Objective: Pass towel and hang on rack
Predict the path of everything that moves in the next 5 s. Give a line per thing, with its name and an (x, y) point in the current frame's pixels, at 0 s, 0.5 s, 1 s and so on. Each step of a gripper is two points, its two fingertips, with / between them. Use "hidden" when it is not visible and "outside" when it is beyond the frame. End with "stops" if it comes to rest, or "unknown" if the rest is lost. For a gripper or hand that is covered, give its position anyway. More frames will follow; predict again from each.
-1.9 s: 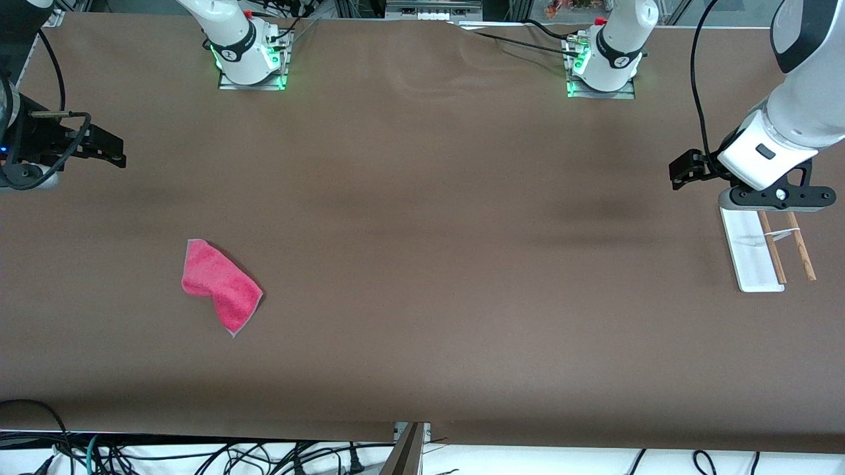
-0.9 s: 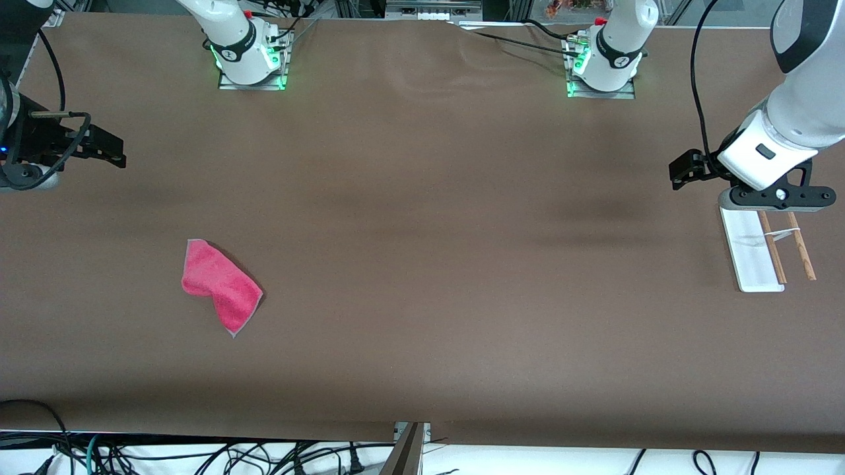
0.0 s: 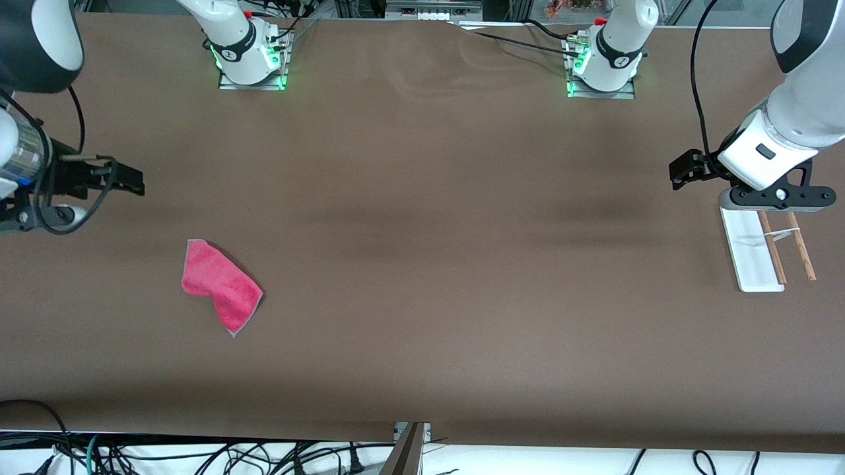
pink and grey towel: (222, 285) (222, 285) (222, 285) (222, 285) (222, 285) (222, 286) (221, 287) (253, 314) (322, 267) (405, 228) (436, 209)
robot's left gripper: (676, 184)/(729, 185) (676, 184)/(729, 185) (676, 184)/(729, 185) (676, 184)/(729, 185) (676, 183)/(729, 184) (676, 183)/(729, 184) (676, 183)/(729, 184) (675, 182)/(729, 184) (675, 182)/(729, 184) (675, 182)/(728, 183) (652, 176)/(696, 187)
robot's right gripper: (87, 192)/(139, 189) (128, 255)/(174, 250) (176, 305)/(216, 298) (194, 316)/(231, 309) (204, 319)/(240, 312) (215, 318)/(239, 313) (227, 316)/(228, 316) (249, 305)/(250, 305) (320, 265)/(321, 264) (409, 219)/(410, 218) (452, 198)/(453, 198)

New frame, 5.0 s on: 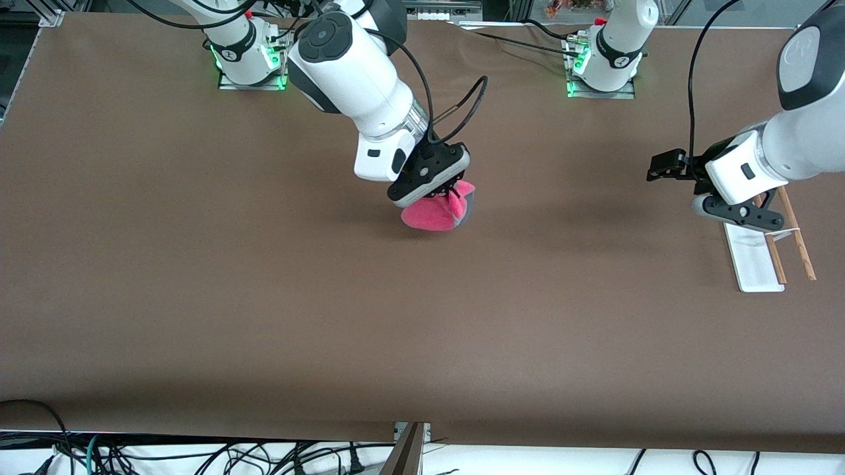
pink and grey towel: (438, 207) (443, 206) (445, 207) (446, 209) (446, 210) (445, 210) (445, 210) (464, 221) (482, 231) (563, 237) (675, 239)
robot's left gripper: (649, 175)/(692, 188) (615, 175)/(636, 206) (542, 189)/(559, 223) (496, 187)/(512, 226) (479, 189)/(491, 224) (465, 198)/(472, 217) (469, 209)/(469, 210) (476, 215)/(477, 215) (494, 216)/(495, 217) (594, 213)/(595, 214) (760, 215)/(760, 216)
robot's right gripper: (453, 198)/(455, 197) (460, 196)/(461, 195) (464, 197)/(465, 196) (464, 201)/(465, 200) (465, 202)/(466, 201) (465, 202)/(466, 202) (465, 203)/(466, 202) (455, 211)/(470, 201) (404, 236)/(446, 214) (309, 249)/(356, 235) (137, 249)/(190, 253)

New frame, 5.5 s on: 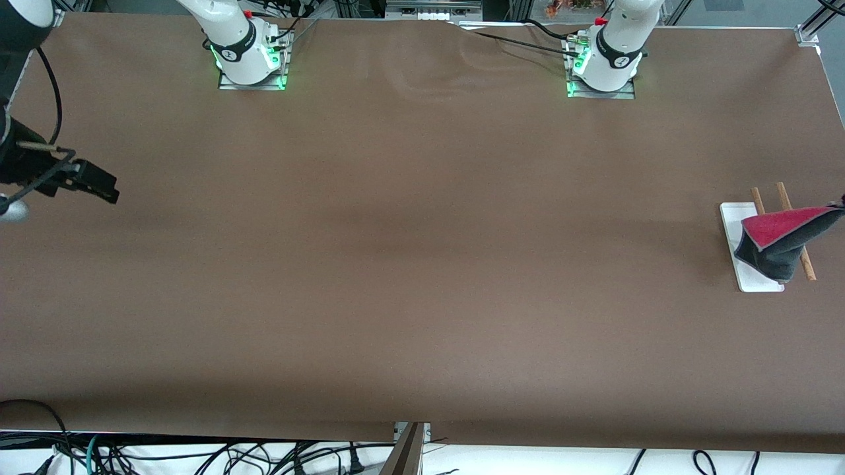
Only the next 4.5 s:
robot's left gripper: (825, 213)/(826, 214) outside outside (830, 228)/(831, 228) (819, 230)/(821, 232) (823, 222)/(844, 241) outside (821, 207)/outside (719, 213)/(766, 231) (682, 196)/(734, 203)
robot's right gripper: (58, 194)/(114, 200) (55, 173)/(112, 176) stops

